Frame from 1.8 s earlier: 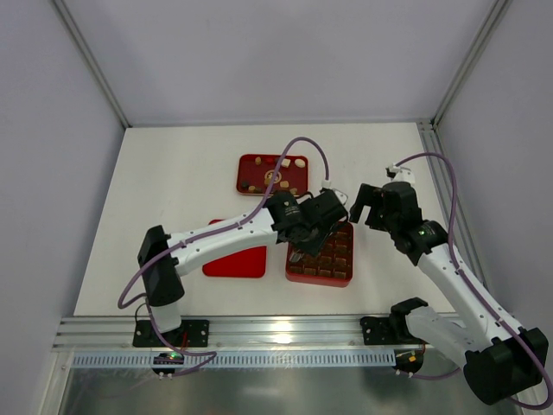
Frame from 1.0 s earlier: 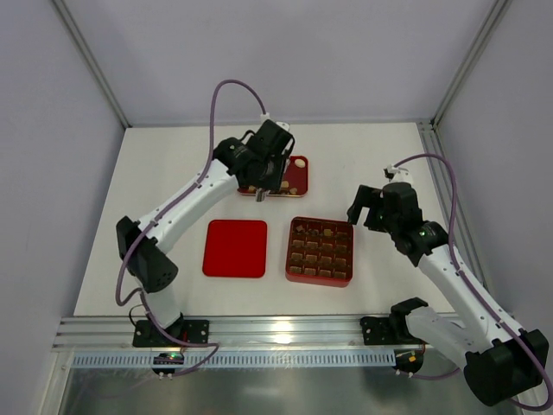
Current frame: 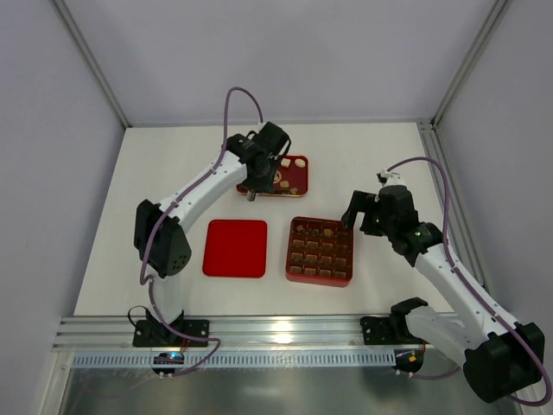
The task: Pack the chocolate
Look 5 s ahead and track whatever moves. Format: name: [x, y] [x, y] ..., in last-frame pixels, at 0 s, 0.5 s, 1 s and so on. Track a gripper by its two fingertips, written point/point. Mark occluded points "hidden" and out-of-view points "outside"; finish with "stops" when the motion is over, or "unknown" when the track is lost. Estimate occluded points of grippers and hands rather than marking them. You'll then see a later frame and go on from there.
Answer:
metal tongs: [262, 182] [257, 190] [257, 193] [257, 192] [259, 191] [261, 189] [261, 184] [262, 178] [271, 183] [299, 203] [321, 224]
robot's left gripper: [251, 188]/[262, 191] [245, 197]/[256, 200] [246, 200]/[256, 203] [247, 200]/[257, 203] [248, 199]/[257, 202] [251, 198]/[260, 201] [252, 194]/[259, 196] [255, 185]/[261, 187] [258, 186]/[264, 188] [293, 205]/[299, 208] [319, 226]/[325, 229]
robot's right gripper: [343, 218]/[372, 222] [344, 220]/[372, 224] [344, 220]/[373, 224] [344, 220]/[373, 225] [344, 220]/[373, 225] [344, 220]/[373, 225] [344, 221]/[373, 226] [344, 221]/[373, 225] [346, 217]/[376, 222] [359, 205]/[390, 213] [371, 207]/[403, 217]

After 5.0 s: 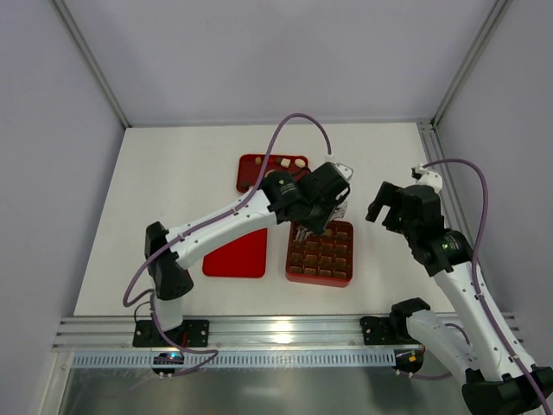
metal tongs: [321, 222] [328, 239] [326, 237] [325, 235] [284, 189] [267, 177] [266, 179] [266, 182] stops
robot's left gripper: [317, 225]/[324, 228] [324, 241]/[330, 245] [322, 241]/[330, 246] [320, 237]/[330, 244] [278, 189]/[290, 192] [256, 182]/[268, 185] [254, 186]/[266, 189] [256, 189]/[266, 192] stops
robot's right gripper: [371, 207]/[403, 216] [373, 207]/[405, 217] [371, 209]/[403, 218] [370, 209]/[402, 218] [363, 208]/[394, 217] [358, 210]/[388, 217] stops

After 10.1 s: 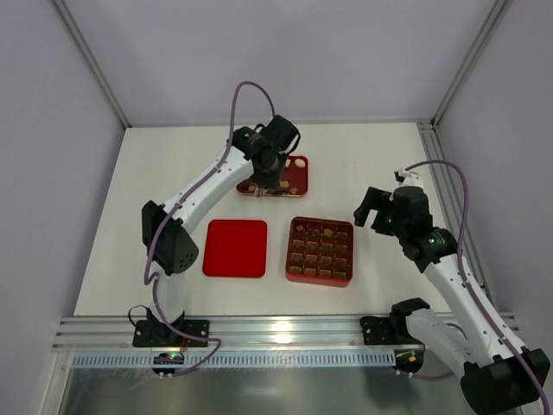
metal tongs: [271, 178] [276, 207] [281, 234] [284, 245] [285, 245] [286, 237] [279, 202] [276, 176] [279, 181] [278, 186] [276, 184]
robot's left gripper: [265, 186]/[272, 188] [270, 207]/[278, 210] [274, 239]/[281, 243] [278, 247]/[285, 251] [278, 249]/[287, 254] [278, 247]/[288, 253] [264, 192]/[275, 195] [269, 180]/[281, 184] [268, 190]/[280, 194] [266, 194]/[277, 199] [265, 193]/[275, 197]

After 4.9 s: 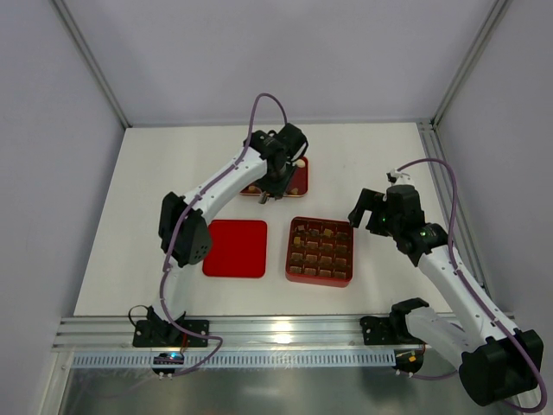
metal tongs: [277, 185] [272, 182] [270, 180] [268, 178] [267, 178] [266, 176] [267, 174] [266, 173] [273, 190] [283, 213] [291, 234]
robot's left gripper: [266, 193]/[276, 198] [262, 191]/[271, 195] [260, 189]/[269, 193] [257, 187]/[268, 192] [258, 188]/[266, 192] [258, 188]/[266, 191] [259, 183]/[267, 185] [260, 182]/[268, 184] [261, 182]/[269, 185] [275, 205]/[283, 208] [285, 238]/[293, 242]

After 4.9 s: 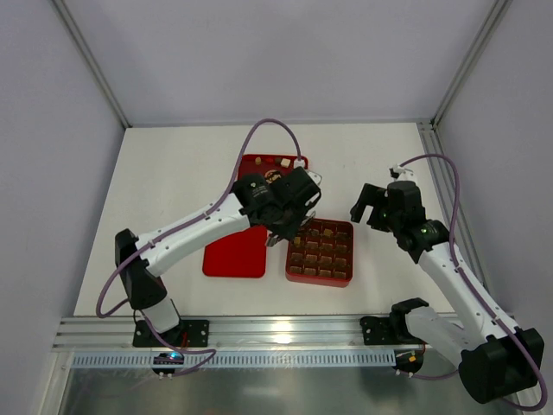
metal tongs: [290, 230] [293, 244] [295, 249] [296, 249] [296, 249] [294, 240] [274, 193] [275, 175] [276, 174] [272, 175] [271, 177]
robot's left gripper: [283, 230]/[291, 234] [288, 246]/[296, 251] [291, 251]/[299, 256] [291, 250]/[299, 255] [290, 250]/[300, 256] [289, 248]/[299, 255] [266, 197]/[278, 201] [265, 180]/[276, 183] [265, 181]/[276, 185] [263, 184]/[273, 189] [262, 185]/[271, 189]

